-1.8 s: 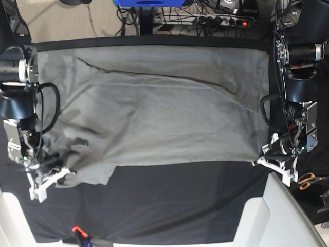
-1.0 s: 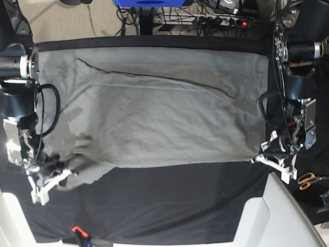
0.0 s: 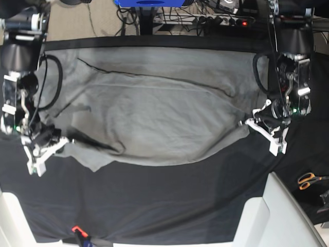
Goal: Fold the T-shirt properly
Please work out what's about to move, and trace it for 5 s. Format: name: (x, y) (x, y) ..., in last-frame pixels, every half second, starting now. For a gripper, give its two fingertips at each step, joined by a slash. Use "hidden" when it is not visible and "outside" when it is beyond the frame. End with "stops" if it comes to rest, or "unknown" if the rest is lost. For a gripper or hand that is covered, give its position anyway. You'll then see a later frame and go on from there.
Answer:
grey T-shirt: (144, 105) (144, 101) (145, 94) (145, 93) (145, 91) (145, 90) (145, 89) stops
robot's left gripper: (252, 132)/(251, 133) (259, 127)/(259, 127) (261, 124)/(260, 124) (262, 116)/(261, 115) (262, 110)/(261, 110) (262, 110)/(261, 110) (261, 104)/(260, 104) (264, 109)/(263, 108) (263, 107)/(262, 106) (256, 103)/(255, 102) (257, 103)/(256, 103)
robot's right gripper: (61, 155)/(60, 154) (58, 141)/(58, 141) (51, 133)/(51, 133) (51, 128)/(50, 128) (50, 117)/(50, 116) (52, 110)/(52, 110) (53, 106)/(52, 106) (45, 106)/(45, 106) (47, 105)/(47, 105) (47, 102)/(46, 102) (34, 107)/(20, 99)

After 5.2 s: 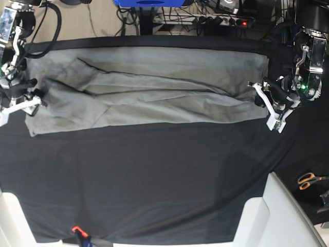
grey T-shirt: (145, 87) (145, 87) (145, 87) (145, 87) (145, 87) (145, 87) (145, 87) (153, 87) (161, 86) (151, 86) (139, 86)
robot's left gripper: (258, 103)/(257, 103) (258, 103)/(258, 103) (293, 115)/(268, 107) (284, 87)/(267, 87) (277, 90)/(262, 93) (261, 92)/(245, 94) (255, 96)/(245, 98) (263, 96)/(262, 96) (280, 94)/(279, 94) (235, 96)/(233, 96) (187, 98)/(186, 98)
robot's right gripper: (31, 117)/(17, 108) (31, 119)/(17, 111) (34, 119)/(20, 110) (36, 116)/(22, 109) (39, 117)/(24, 110) stops

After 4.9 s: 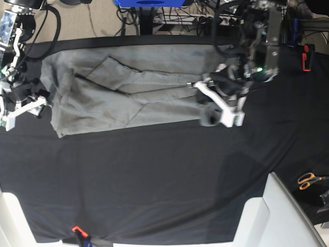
grey T-shirt: (141, 86) (133, 86) stops
robot's left gripper: (198, 100)/(196, 100) (174, 99)/(172, 99) (162, 95)/(160, 95) (156, 97)/(138, 92) (128, 92)/(110, 81) (193, 120)/(193, 120) (189, 89)/(189, 89) (184, 100)/(184, 100) (260, 116)/(260, 116) (309, 78)/(309, 78) (308, 75)/(308, 75)
robot's right gripper: (39, 119)/(24, 112) (39, 118)/(24, 111) (39, 119)/(24, 112) (38, 121)/(24, 114) (40, 122)/(26, 115) (39, 122)/(25, 115) (39, 122)/(24, 115) (41, 118)/(27, 111) (92, 90)/(76, 86) (137, 71)/(121, 70) (162, 68)/(147, 73)

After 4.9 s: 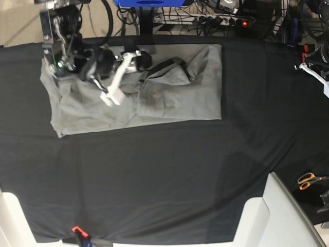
robot's left gripper: (308, 75)/(308, 75) (308, 75)/(308, 75) (308, 74)/(308, 74) (304, 78)/(304, 78) (220, 108)/(220, 108) (195, 98)/(195, 98) (191, 104)/(190, 104) (183, 95)/(183, 95) (156, 75)/(156, 75) (142, 99)/(142, 99) (278, 108)/(278, 108)
robot's right gripper: (151, 67)/(136, 71) (164, 70)/(150, 74) (160, 78)/(147, 76) (151, 81)/(139, 80) (99, 95)/(99, 95) (76, 87)/(76, 87) (75, 87)/(75, 87) (75, 87)/(75, 87) (75, 88)/(75, 88) (77, 83)/(77, 83) (120, 74)/(120, 74)

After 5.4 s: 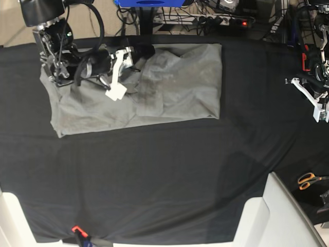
robot's left gripper: (304, 96)/(304, 96) (304, 93)/(304, 93) (304, 92)/(304, 92) (304, 92)/(304, 92) (304, 92)/(304, 92) (304, 92)/(304, 92) (304, 87)/(304, 87) stops
robot's right gripper: (152, 57)/(139, 62) (158, 60)/(145, 66) (154, 62)/(141, 67) (162, 62)/(149, 68) (154, 64)/(153, 64) (146, 67)/(146, 67) (150, 82)/(131, 80) (154, 110)/(134, 115) (155, 110)/(135, 116) (146, 115)/(145, 116) (145, 127)/(144, 128)

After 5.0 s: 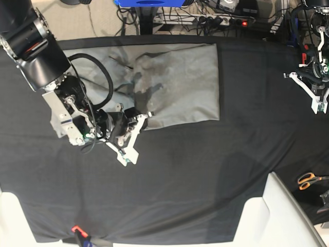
grey T-shirt: (131, 87) (131, 87) (131, 87) (131, 87) (131, 87) (131, 87) (131, 87) (133, 87) (138, 87) (143, 87) (146, 87)
robot's left gripper: (301, 86)/(301, 86) (301, 86)/(301, 86) (302, 86)/(301, 86) (301, 88)/(301, 88) (299, 80)/(299, 80) (299, 80)/(299, 80) (298, 80)/(298, 80) (293, 75)/(293, 75) (289, 59)/(289, 59) (308, 47)/(308, 47) (304, 47)/(304, 47)
robot's right gripper: (145, 127)/(144, 128) (142, 123)/(123, 124) (45, 144)/(24, 137) (43, 98)/(27, 93) (68, 97)/(52, 94) (75, 101)/(58, 98) (85, 99)/(69, 96) (79, 94)/(74, 93) (68, 106)/(67, 106) (75, 106)/(74, 107) (132, 84)/(131, 84)

